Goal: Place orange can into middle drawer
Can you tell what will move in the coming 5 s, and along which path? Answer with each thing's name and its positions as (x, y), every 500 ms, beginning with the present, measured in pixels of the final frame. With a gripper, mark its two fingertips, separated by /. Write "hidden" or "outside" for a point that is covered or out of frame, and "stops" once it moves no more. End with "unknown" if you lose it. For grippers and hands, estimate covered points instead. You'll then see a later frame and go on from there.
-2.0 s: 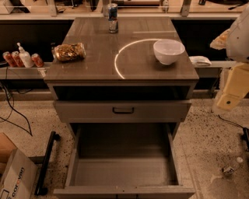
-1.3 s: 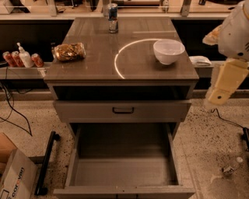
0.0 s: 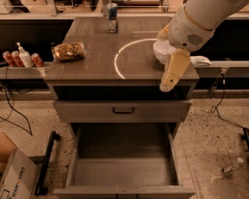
robot gripper: (165, 90)/(157, 37) (160, 87)/(152, 37) (154, 84)/(146, 37) (145, 83)/(142, 37) (135, 77)/(133, 32) (125, 71)/(123, 29) (116, 65)/(112, 26) (109, 63)/(104, 26) (103, 62)/(98, 27) (98, 62)/(93, 28) (88, 61)/(83, 28)

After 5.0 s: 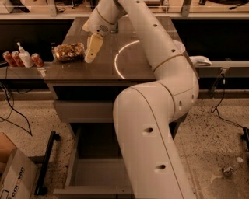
orange can: (70, 52) (70, 52) (70, 52) (67, 52) (64, 52) (64, 51) (66, 48) (73, 45) (81, 52) (88, 65) (94, 75)
robot gripper: (88, 61)/(83, 28) (83, 64)/(79, 31) (78, 67)/(74, 35) (74, 65)/(71, 43) (73, 63)/(72, 45) (73, 60)/(72, 43) (75, 57)/(74, 40) (83, 55)/(82, 37) (91, 63)/(90, 45) (98, 76)/(98, 58) (103, 86)/(104, 67)

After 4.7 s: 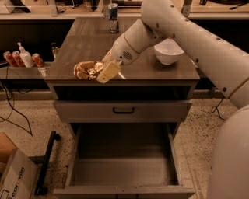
orange can: (91, 71) (95, 77) (99, 87) (102, 99) (104, 106) (107, 112) (113, 120) (117, 126) (120, 132) (122, 135) (124, 139)
robot gripper: (100, 81)/(101, 63) (104, 89)/(105, 69) (108, 99)/(109, 79) (111, 112)/(113, 92) (112, 118)/(115, 98) (115, 124)/(118, 104) (120, 132)/(123, 113) (123, 138)/(127, 119) (126, 144)/(130, 125) (128, 148)/(132, 129) (130, 151)/(134, 133)

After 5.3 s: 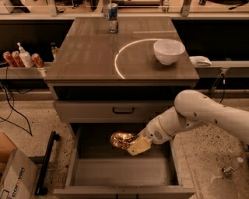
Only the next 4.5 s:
orange can: (126, 141) (127, 144) (129, 147) (131, 151) (130, 152) (127, 153) (124, 156) (123, 160) (121, 162) (122, 164)
robot gripper: (131, 153)/(135, 136) (132, 156)/(137, 139) (134, 158)/(139, 142) (136, 162)/(140, 147) (135, 162)/(139, 148) (131, 164)/(136, 149) (128, 166)/(132, 152) (126, 169)/(131, 156) (124, 171)/(130, 159) (122, 172)/(130, 158)

